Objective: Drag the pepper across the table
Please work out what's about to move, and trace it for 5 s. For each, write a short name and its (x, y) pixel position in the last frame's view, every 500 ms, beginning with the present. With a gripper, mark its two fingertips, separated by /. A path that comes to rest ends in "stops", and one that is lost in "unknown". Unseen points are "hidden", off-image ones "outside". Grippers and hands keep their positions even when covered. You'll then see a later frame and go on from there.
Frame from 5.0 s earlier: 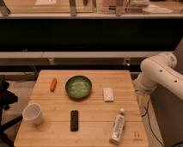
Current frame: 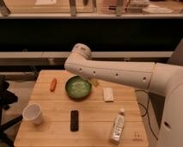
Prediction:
robot's right gripper: (97, 85)/(83, 72) (94, 85)/(80, 72) (92, 84)/(77, 72) (89, 85)/(74, 73) (87, 85)/(72, 74) (85, 85)/(70, 74) (83, 86)/(68, 75) (81, 86)/(67, 76) (79, 86)/(64, 77) (78, 87)/(63, 77) (76, 87)/(62, 78)

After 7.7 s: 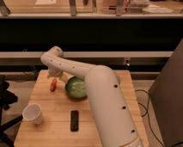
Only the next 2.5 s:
green bowl: (79, 87) (78, 87) (76, 87) (74, 87) stops
robot's right gripper: (67, 84)/(51, 79) (66, 85)/(50, 81) (64, 86)/(48, 83) (65, 86)/(50, 83) (66, 79)/(50, 77) (63, 78)/(46, 76)

